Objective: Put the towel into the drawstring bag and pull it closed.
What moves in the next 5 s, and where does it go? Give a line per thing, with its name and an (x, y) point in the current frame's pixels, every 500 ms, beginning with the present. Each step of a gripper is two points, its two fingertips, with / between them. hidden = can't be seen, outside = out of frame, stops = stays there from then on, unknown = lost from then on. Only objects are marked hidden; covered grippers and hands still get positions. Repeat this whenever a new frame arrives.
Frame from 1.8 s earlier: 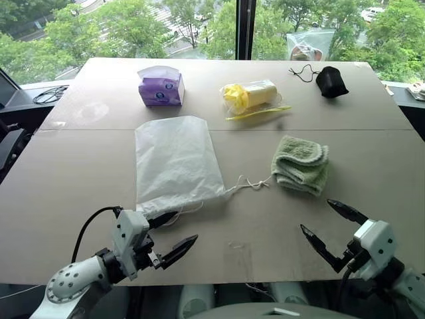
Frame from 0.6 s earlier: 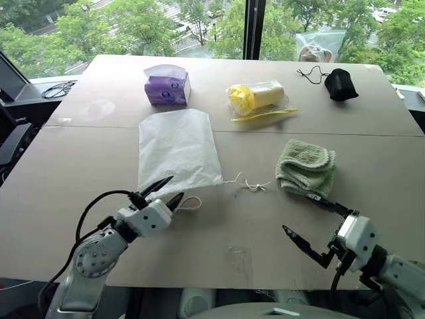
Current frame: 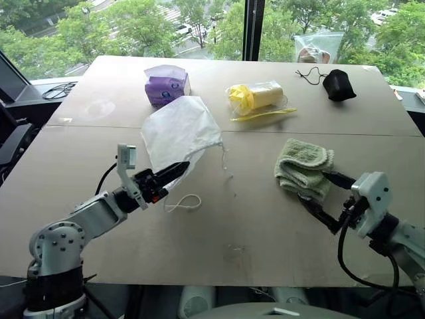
white drawstring bag: (180, 136) (185, 142) (184, 142) (183, 139) (182, 136) (181, 132) (199, 140) (214, 135) (210, 138) (210, 140) (198, 126)
folded green towel: (305, 167) (305, 167) (305, 167) (305, 167) (305, 167) (305, 167) (305, 169) (304, 172) (293, 182) (262, 182) (231, 167)
left gripper: (189, 161)/(189, 164) (185, 169)/(198, 189) (183, 159)/(195, 177) (183, 155)/(195, 174) (183, 154)/(193, 169) (192, 156)/(193, 158) (207, 140)/(207, 142) (223, 129)/(223, 132) (223, 136)/(223, 138) (230, 149)/(230, 151) (233, 167)/(233, 169)
right gripper: (322, 172)/(297, 195) (301, 185)/(278, 220) (299, 187)/(278, 221) (299, 187)/(278, 220) (300, 186)/(278, 219) (297, 185)/(276, 213) (315, 165)/(292, 182) (302, 159)/(300, 163) (291, 172)/(289, 176) (260, 176)/(259, 179) (233, 163)/(232, 167)

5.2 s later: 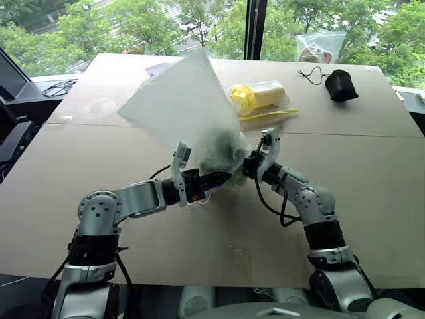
white drawstring bag: (189, 116) (188, 132) (187, 147) (190, 149) (193, 146) (189, 144) (197, 138) (205, 139) (206, 139) (205, 138) (222, 90)
folded green towel: (222, 158) (217, 161) (210, 163) (201, 157) (199, 157) (195, 154) (200, 148) (207, 151) (209, 151) (209, 149) (214, 112)
left gripper: (231, 174)/(231, 176) (223, 162)/(223, 164) (215, 152)/(215, 154) (217, 158)/(217, 160) (206, 142)/(206, 144) (212, 139)/(212, 140) (207, 130)/(211, 135) (199, 153)/(209, 166) (202, 175)/(211, 190) (199, 167)/(202, 172) (122, 69)/(125, 71)
right gripper: (227, 156)/(226, 159) (234, 156)/(225, 162) (238, 156)/(223, 165) (219, 159)/(216, 166) (241, 161)/(232, 174) (241, 149)/(237, 156) (250, 153)/(248, 156) (253, 153)/(251, 156) (257, 148)/(255, 151) (267, 132)/(265, 135) (334, 59)/(331, 63)

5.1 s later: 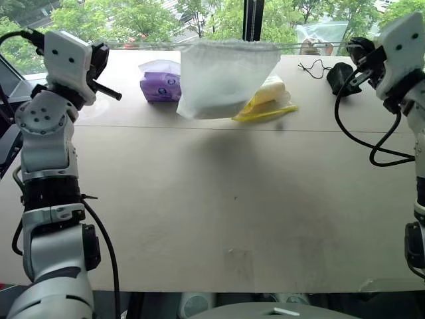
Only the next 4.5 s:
white drawstring bag: (226, 78) (367, 134) (339, 122) (316, 111) (302, 109) (299, 109) (296, 109) (296, 102) (299, 73) (263, 58)
folded green towel: (216, 103) (339, 149) (326, 140) (311, 134) (299, 132) (295, 133) (293, 133) (293, 127) (293, 104) (260, 87)
left gripper: (103, 45)/(106, 47) (69, 44)/(73, 45) (207, 105)/(212, 109) (263, 122)/(269, 127) (293, 114)/(303, 119) (301, 105)/(309, 109) (299, 100)/(303, 102) (263, 85)/(265, 87) (141, 3)/(144, 5) (76, 14)/(80, 15)

